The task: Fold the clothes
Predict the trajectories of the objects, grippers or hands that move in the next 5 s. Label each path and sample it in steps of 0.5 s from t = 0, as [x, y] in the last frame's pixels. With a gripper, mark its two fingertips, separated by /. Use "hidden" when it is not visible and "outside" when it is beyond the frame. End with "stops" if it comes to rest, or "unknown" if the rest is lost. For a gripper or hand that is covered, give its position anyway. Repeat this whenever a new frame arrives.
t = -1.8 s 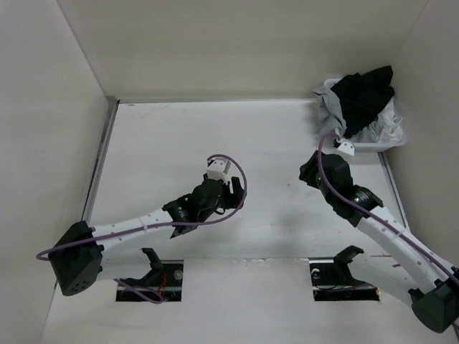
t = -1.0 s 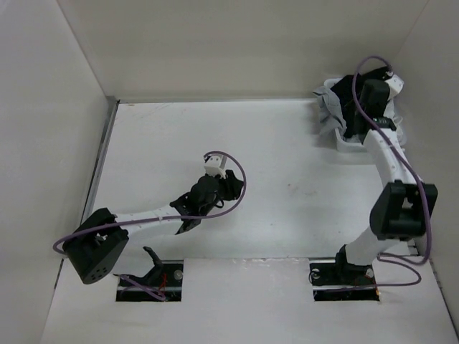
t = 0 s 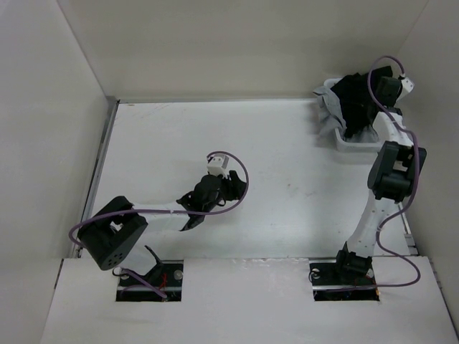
black tank top: [362, 100] [328, 98] [272, 131] [243, 155] [243, 154] [243, 154] [219, 172] [212, 169] [249, 157] [249, 168] [225, 180]
robot's left gripper: [235, 182]/[246, 183] [229, 175]/[240, 175] [181, 165]/[191, 160] [193, 185]/[203, 180] [212, 180]/[220, 177] [215, 164]/[217, 163] [178, 133]/[179, 132] [185, 133]/[186, 132] [188, 127]/[189, 127] [197, 137]/[199, 136] [184, 148]/[186, 147]
robot's right gripper: [371, 104]/[371, 104] [364, 31]/[364, 31] [265, 108]/[268, 108] [252, 150]/[252, 150] [251, 175]/[261, 177] [259, 163]/[259, 163] [295, 129]/[295, 129] [265, 105]/[265, 105] [327, 94]/[327, 94] [279, 46]/[279, 46] [265, 134]/[265, 134]

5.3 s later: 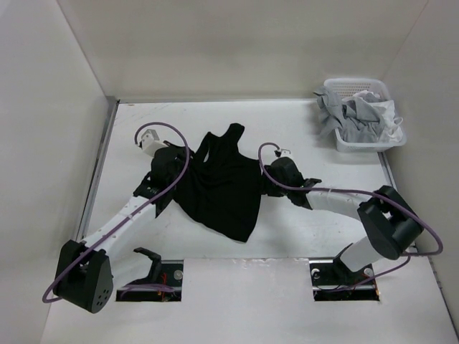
black tank top: [219, 183] [219, 183] [219, 183] [220, 180] [233, 161] [234, 169] [230, 166] stops
robot's left gripper: [186, 149]/[188, 147] [187, 148]/[189, 147] [186, 149]/[187, 147] [186, 151]/[187, 149] [160, 131]/[161, 130] [181, 148]/[183, 147] [186, 141]/[192, 135] [174, 193]/[179, 189] [176, 208]/[181, 205] [176, 212]/[180, 209] [181, 210]/[183, 208]
robot's right gripper: [256, 187]/[265, 188] [253, 180]/[259, 181] [257, 178]/[263, 179] [260, 176]/[260, 176] [294, 137]/[294, 137] [286, 118]/[286, 118] [279, 114]/[284, 116] [265, 158]/[265, 158] stops

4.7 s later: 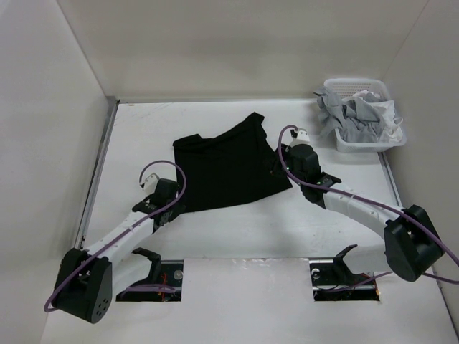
black tank top: [229, 166] [229, 166] [228, 165] [226, 165] [226, 165] [226, 165] [229, 160] [249, 137] [238, 149] [231, 111] [228, 94]
robot's left gripper: [176, 211]/[181, 208] [181, 211]/[182, 210] [172, 187]/[173, 186] [172, 186]/[174, 184] [174, 184]/[176, 183] [173, 184]/[175, 182] [174, 180]/[175, 178] [130, 98]/[131, 97] [107, 61]/[109, 60] [155, 63]/[156, 61] [121, 48]/[122, 46]
robot's right gripper: [263, 160]/[266, 161] [263, 160]/[267, 161] [282, 179]/[289, 181] [279, 191]/[285, 193] [281, 188]/[287, 191] [281, 188]/[284, 189] [283, 184]/[283, 184] [368, 103]/[368, 103] [365, 45]/[365, 45] [304, 47]/[304, 47] [330, 47]/[330, 47]

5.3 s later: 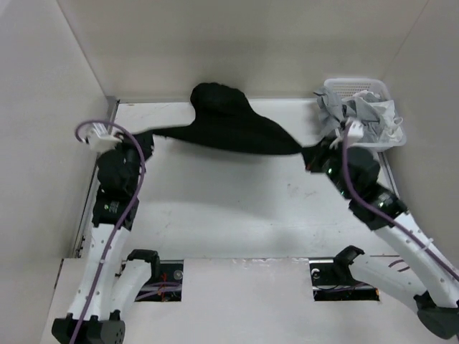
black tank top: [226, 125] [222, 162] [221, 160] [221, 142] [222, 142] [222, 142] [222, 142] [222, 142] [222, 142] [222, 151] [223, 167]
robot's left gripper: [147, 131]/[149, 130] [156, 199]/[158, 197] [155, 149]/[157, 147] [161, 120]/[166, 112] [162, 179]/[167, 172] [165, 180]/[168, 173] [167, 175]/[169, 170] [167, 172]/[167, 170] [167, 174]/[168, 172] [166, 171]/[167, 169] [139, 132]/[140, 131]
robot's right gripper: [300, 146]/[300, 146] [282, 229]/[282, 229] [284, 141]/[284, 141] [269, 108]/[276, 111] [277, 156]/[277, 156] [277, 163]/[279, 164] [275, 164]/[280, 166] [275, 167]/[281, 170] [276, 171]/[280, 174] [275, 168]/[275, 168] [294, 145]/[294, 145]

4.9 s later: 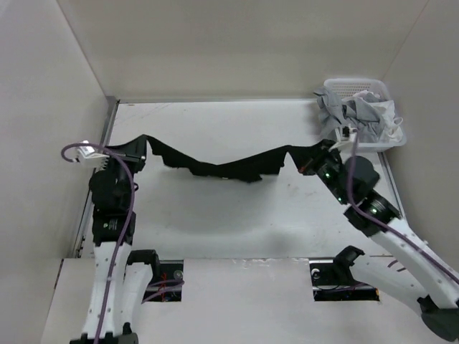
black tank top: [222, 166] [226, 174] [231, 181] [230, 171] [229, 175] [229, 178] [232, 178] [247, 177] [241, 177] stops
robot's left gripper: [143, 136]/[144, 134] [142, 135]/[143, 134] [172, 142]/[173, 140] [167, 149]/[167, 147] [164, 183]/[165, 182] [164, 185]/[166, 180] [189, 169]/[192, 166] [204, 172]/[208, 169] [190, 164]/[194, 161] [192, 168]/[196, 165] [218, 187]/[222, 185]
robot's right gripper: [289, 146]/[289, 146] [302, 144]/[302, 144] [282, 137]/[282, 137] [292, 148]/[292, 148] [288, 190]/[288, 190] [281, 187]/[287, 190] [278, 181]/[278, 181] [295, 162]/[295, 162] [233, 167]/[233, 167] [218, 171]/[220, 171] [231, 173]/[238, 174]

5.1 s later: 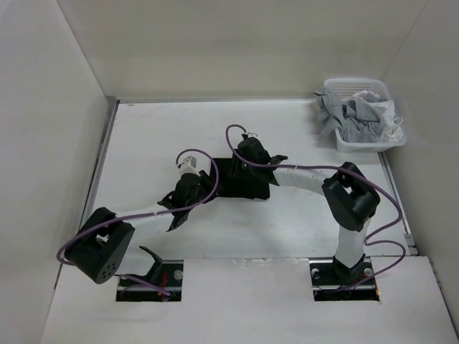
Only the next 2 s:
robot's left gripper: [218, 187]/[222, 185] [217, 190]/[221, 188] [214, 183]/[219, 180] [184, 177]/[195, 171] [181, 185]/[192, 178]
robot's right gripper: [229, 174]/[236, 174] [215, 156]/[216, 156] [218, 157]/[227, 158] [278, 159]/[290, 162] [300, 168]/[311, 175]

